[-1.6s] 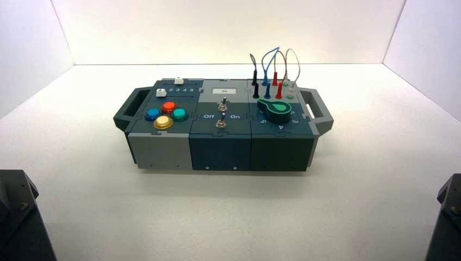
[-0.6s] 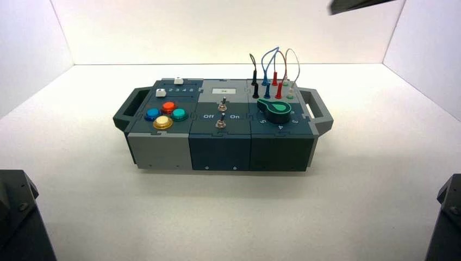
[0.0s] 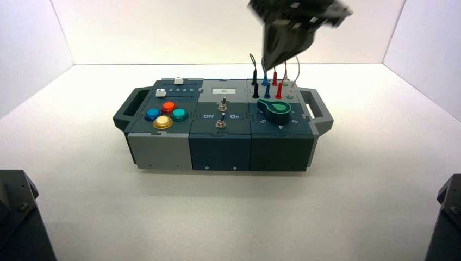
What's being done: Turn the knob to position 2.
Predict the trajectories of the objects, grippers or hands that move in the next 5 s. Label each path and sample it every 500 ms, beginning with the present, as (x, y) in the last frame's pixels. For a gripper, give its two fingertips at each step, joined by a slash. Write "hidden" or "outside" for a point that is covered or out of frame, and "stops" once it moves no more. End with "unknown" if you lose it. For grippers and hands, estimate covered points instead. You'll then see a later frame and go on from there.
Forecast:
robot's right gripper: (270, 61)/(270, 61) (259, 91)/(259, 91) (253, 100)/(253, 100) (258, 96)/(258, 96) (259, 97)/(260, 97) (257, 97)/(257, 97) (263, 94)/(263, 94) (264, 94)/(264, 94) (271, 97)/(271, 97) (271, 97)/(271, 97) (275, 96)/(275, 96)

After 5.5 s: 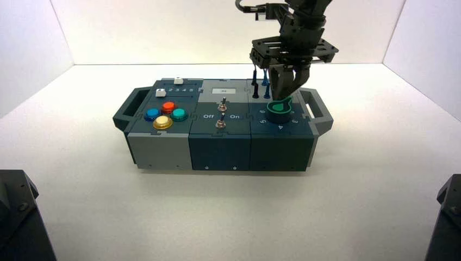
robot's right gripper: (277, 98)/(278, 98) (279, 100)/(279, 100) (279, 100)/(279, 100) (283, 100)/(283, 100) (284, 99)/(284, 99) (285, 99)/(285, 99) (285, 97)/(285, 97) (286, 98)/(286, 98) (287, 100)/(287, 100) (286, 98)/(286, 98) (287, 81)/(287, 81)

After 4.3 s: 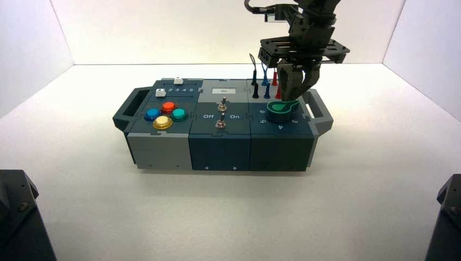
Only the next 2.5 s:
robot's right gripper: (287, 100)/(287, 100) (285, 89)/(285, 89) (294, 75)/(294, 75) (313, 74)/(313, 74) (324, 87)/(324, 87) (325, 86)/(325, 86)

